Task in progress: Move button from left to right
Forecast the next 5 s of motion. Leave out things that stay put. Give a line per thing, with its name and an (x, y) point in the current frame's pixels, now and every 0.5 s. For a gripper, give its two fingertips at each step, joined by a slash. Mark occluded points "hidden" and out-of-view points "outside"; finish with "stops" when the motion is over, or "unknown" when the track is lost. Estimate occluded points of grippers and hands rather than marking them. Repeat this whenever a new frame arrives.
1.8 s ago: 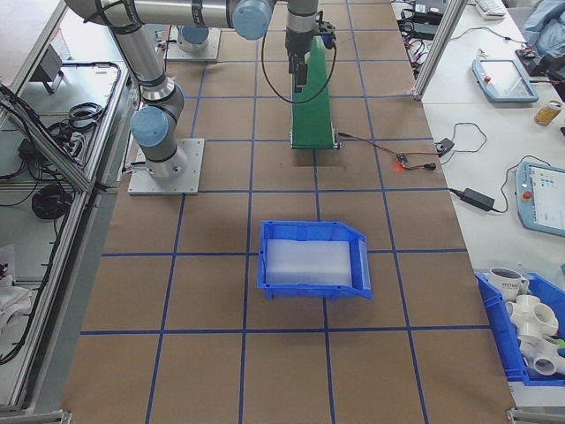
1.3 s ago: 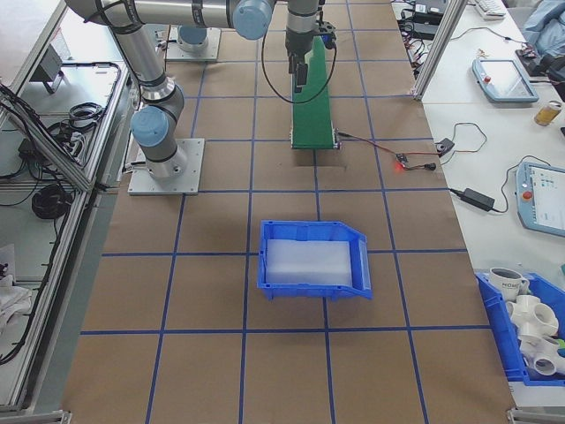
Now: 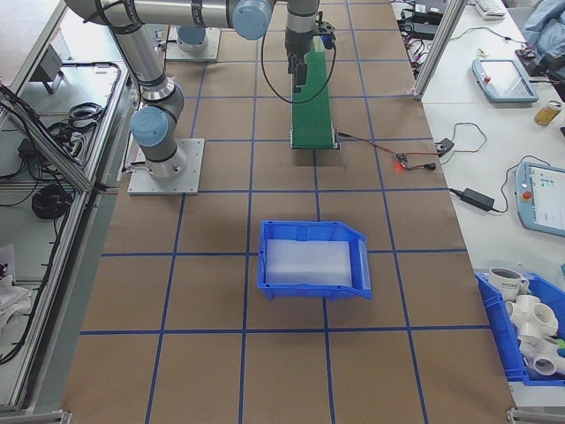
robot gripper: (298, 92)/(298, 79) (301, 94)/(300, 81) (304, 97)/(303, 84) (318, 112)/(316, 97) (320, 117)/(318, 102) (322, 121)/(320, 107) (321, 121)/(320, 107) (321, 121)/(320, 107) (321, 121)/(319, 107) (320, 119)/(318, 105) (318, 113)/(317, 100)

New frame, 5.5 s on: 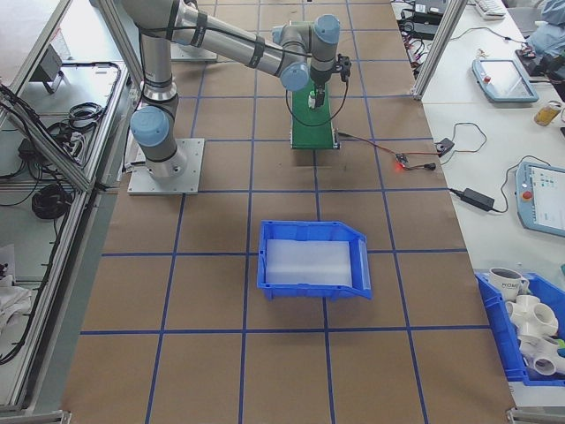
green-capped push button: (313, 100) (313, 107) (316, 117) (324, 138) (332, 159) (325, 204) (316, 254) (316, 262) stops
robot gripper: (316, 107)/(315, 95) (315, 113)/(315, 104) (317, 122)/(316, 116) (325, 143)/(323, 137) (334, 164)/(329, 158) (329, 208)/(322, 203) (321, 257)/(311, 252) (321, 255)/(304, 245) (322, 245)/(296, 230) (316, 206)/(294, 190) (306, 153)/(295, 138)

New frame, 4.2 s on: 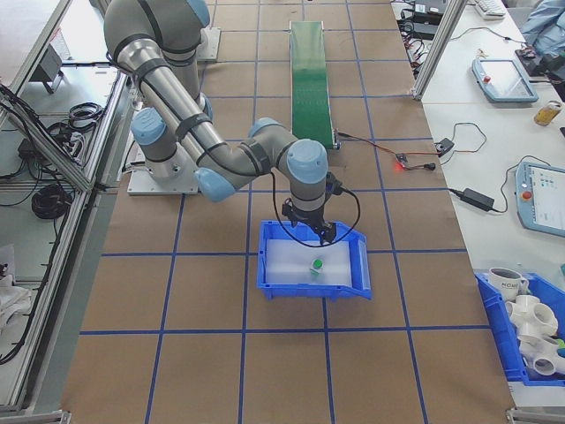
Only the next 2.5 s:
robot gripper: (322, 242)/(294, 225) (313, 189)/(294, 173) (303, 136)/(295, 121) (298, 96)/(296, 82) (302, 85)/(300, 72) (306, 75)/(304, 62)

